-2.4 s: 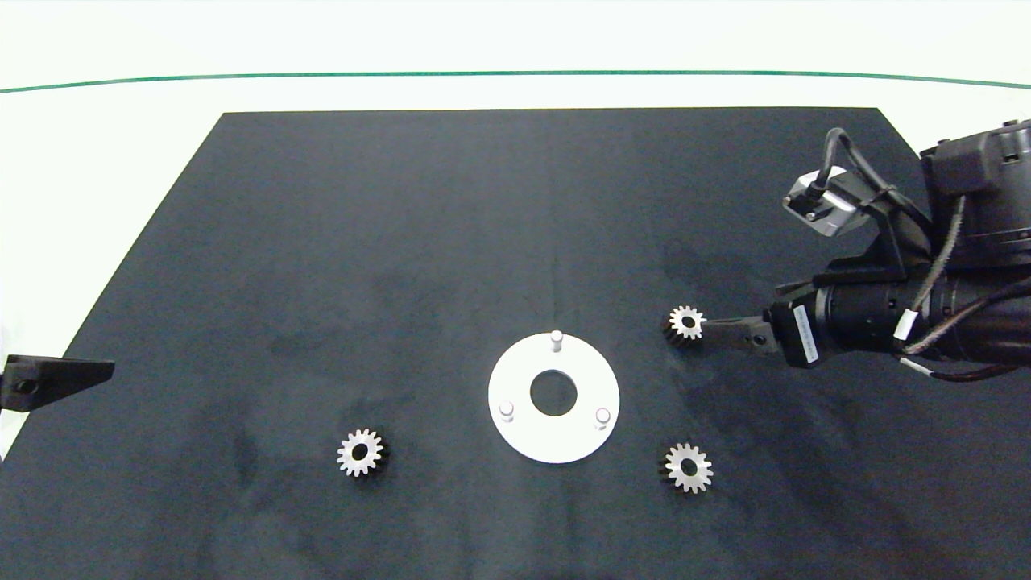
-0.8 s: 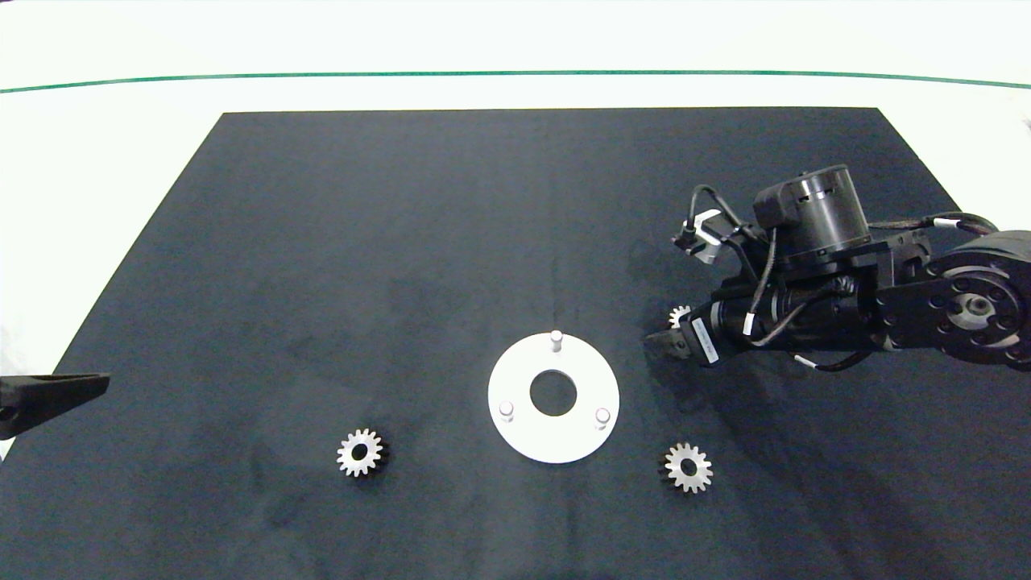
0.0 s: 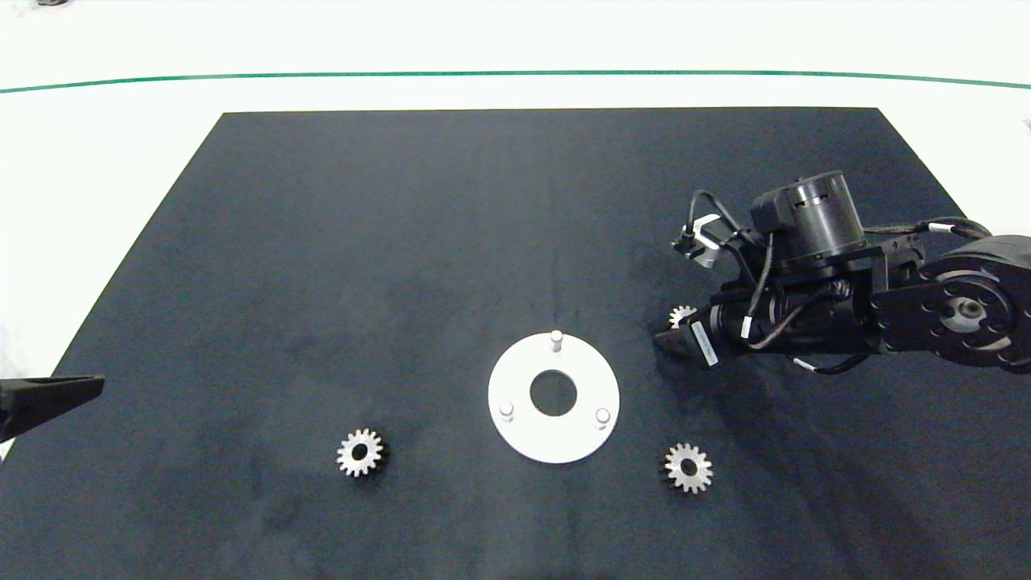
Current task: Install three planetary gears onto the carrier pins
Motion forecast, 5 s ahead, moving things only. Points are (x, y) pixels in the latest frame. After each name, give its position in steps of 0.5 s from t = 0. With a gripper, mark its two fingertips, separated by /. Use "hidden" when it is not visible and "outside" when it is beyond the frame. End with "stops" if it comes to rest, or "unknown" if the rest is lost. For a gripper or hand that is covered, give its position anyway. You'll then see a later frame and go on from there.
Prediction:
small silver gear: (685, 325) (683, 325) (680, 322) (631, 318) (582, 313) (556, 314) (552, 320) (551, 323) (553, 326) (560, 328) (561, 326)
robot's left gripper: outside/(92, 382) outside/(93, 384) outside/(92, 387) outside/(84, 390) outside/(83, 404) stops
robot's right gripper: (668, 331)/(705, 312) (673, 330)/(700, 316) (676, 328)/(695, 317) (630, 303)/(650, 289) (562, 309)/(582, 294) (552, 321)/(571, 306) (547, 324)/(566, 309) (548, 330)/(566, 316) (550, 331)/(568, 317) (559, 331)/(577, 317) (559, 329)/(577, 315)

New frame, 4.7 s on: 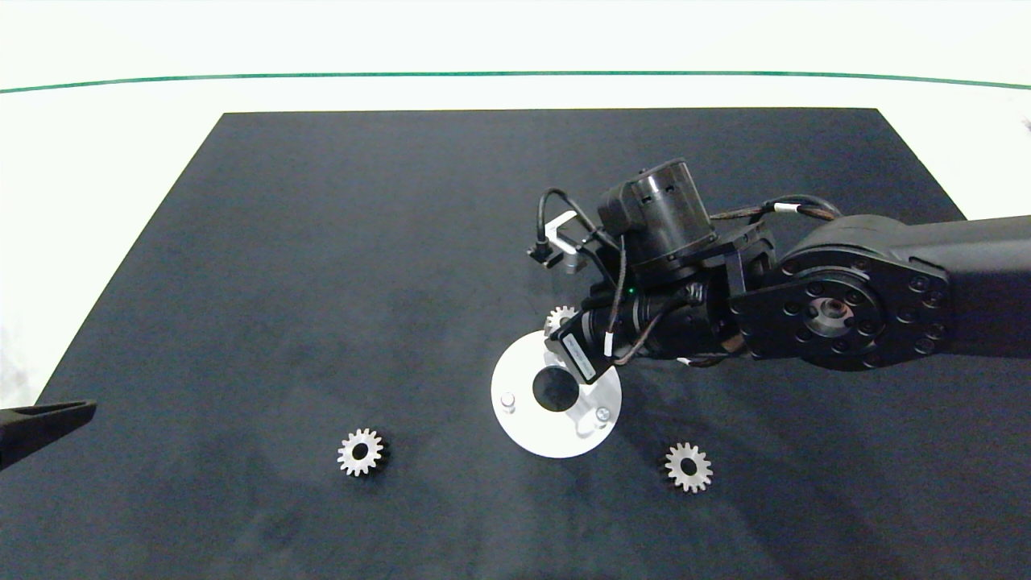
robot's right gripper: (560, 330)/(578, 316) (535, 348)/(598, 298) (536, 345)/(601, 296) (607, 377)/(676, 315) (645, 441)/(714, 359) (643, 462)/(709, 374) (648, 472)/(714, 384) (660, 476)/(725, 389) (682, 493)/(745, 408) (687, 507)/(748, 424) (662, 490)/(724, 415)

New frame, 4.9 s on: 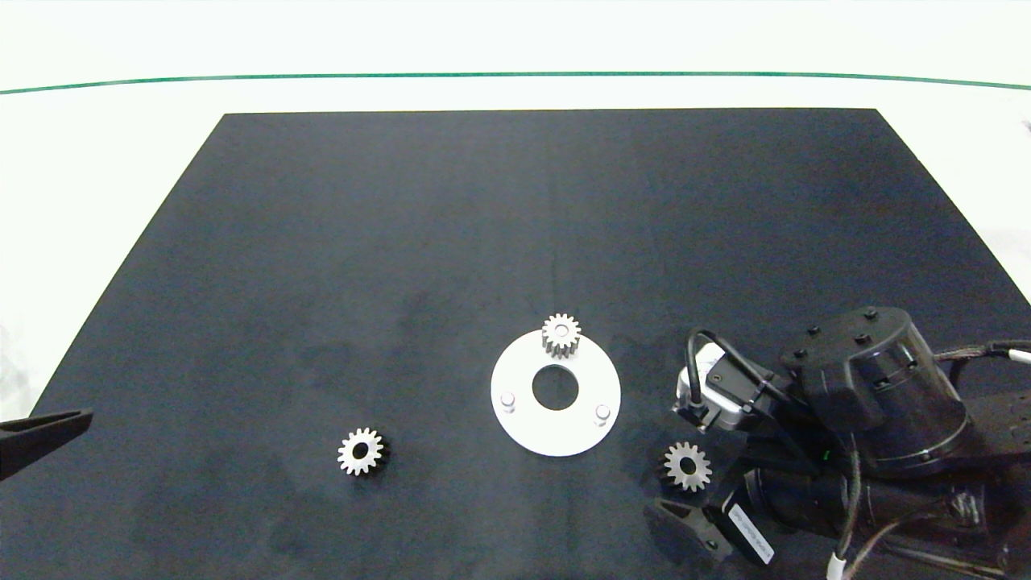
small silver gear: (685, 467) (685, 467) (685, 467) (685, 467) (685, 466) (685, 464) (685, 464) (691, 443) (665, 398) (638, 404) (619, 405)
robot's left gripper: outside/(79, 415) outside/(78, 415) (17, 572)/outside outside outside/(86, 458) outside/(70, 414) stops
robot's right gripper: (668, 493)/(730, 416) (664, 489)/(718, 423) (669, 487)/(714, 431) (673, 482)/(709, 438) (678, 476)/(705, 443) (681, 469)/(698, 448) (687, 465)/(695, 455) (697, 441)/(699, 439) (674, 393)/(677, 391) (640, 400)/(642, 397) (626, 400)/(628, 398)

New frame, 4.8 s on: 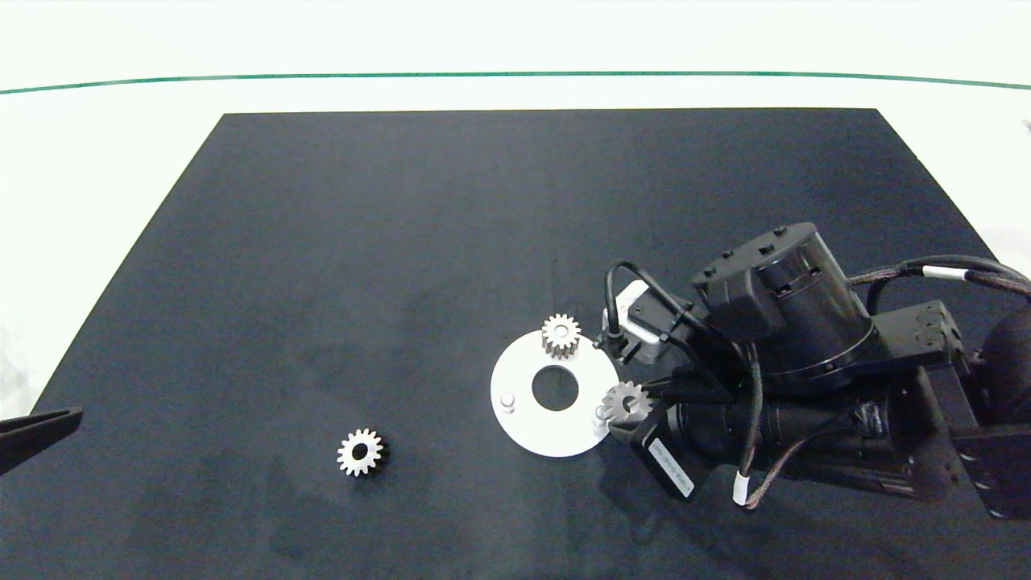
small silver gear: (623, 406) (613, 404) (614, 408) (617, 410) (612, 392) (612, 400) (612, 408) (608, 403) stops

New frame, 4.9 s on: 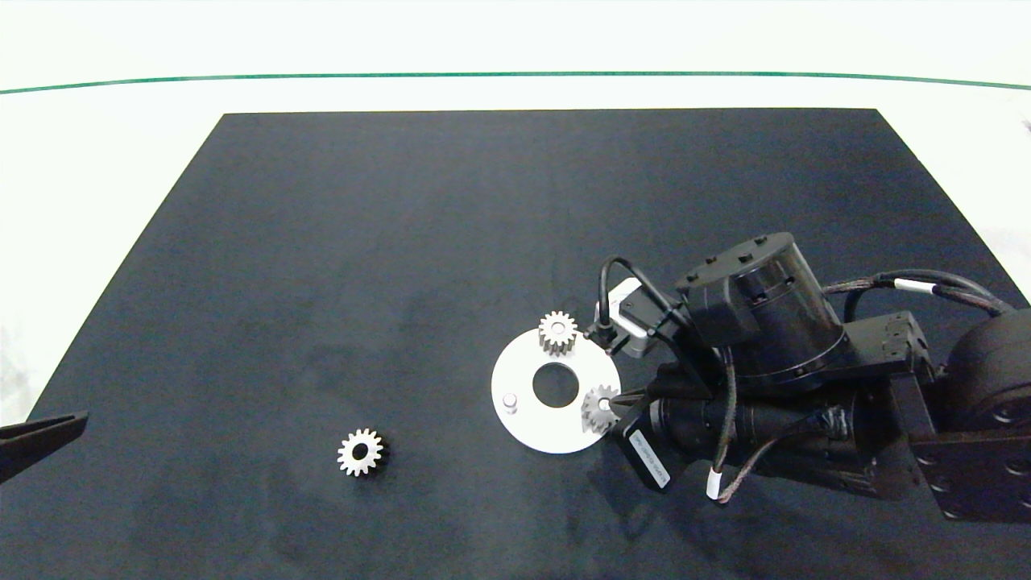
robot's left gripper: outside/(73, 419) outside/(89, 406) (55, 325)/(175, 377) (241, 355)/(333, 408) (323, 409)/(401, 480) (330, 409)/(404, 475) (336, 423)/(408, 487) (344, 429)/(404, 482) (346, 438)/(396, 482) (349, 442)/(388, 476) (359, 442)/(387, 466)
robot's right gripper: (619, 397)/(621, 395) (687, 385)/(689, 382) (831, 422)/(914, 333) (937, 441)/(1014, 334) (952, 443)/(1027, 333) (950, 446)/(1024, 336) (942, 450)/(1016, 340) (939, 452)/(1013, 342) (939, 453)/(1012, 343) (934, 458)/(1006, 347) (929, 464)/(1000, 351)

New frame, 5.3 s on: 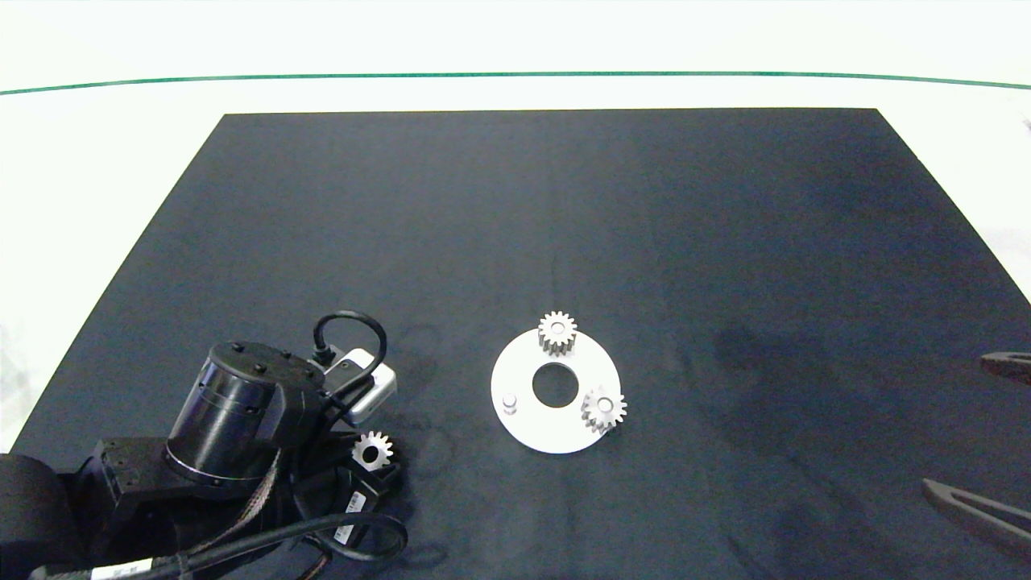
small silver gear: (372, 454) (401, 424) (461, 400) (497, 389) (509, 388) stops
robot's left gripper: (363, 445)/(384, 462) (393, 412)/(410, 426) (456, 393)/(473, 410) (494, 377)/(511, 394) (498, 379)/(515, 395) stops

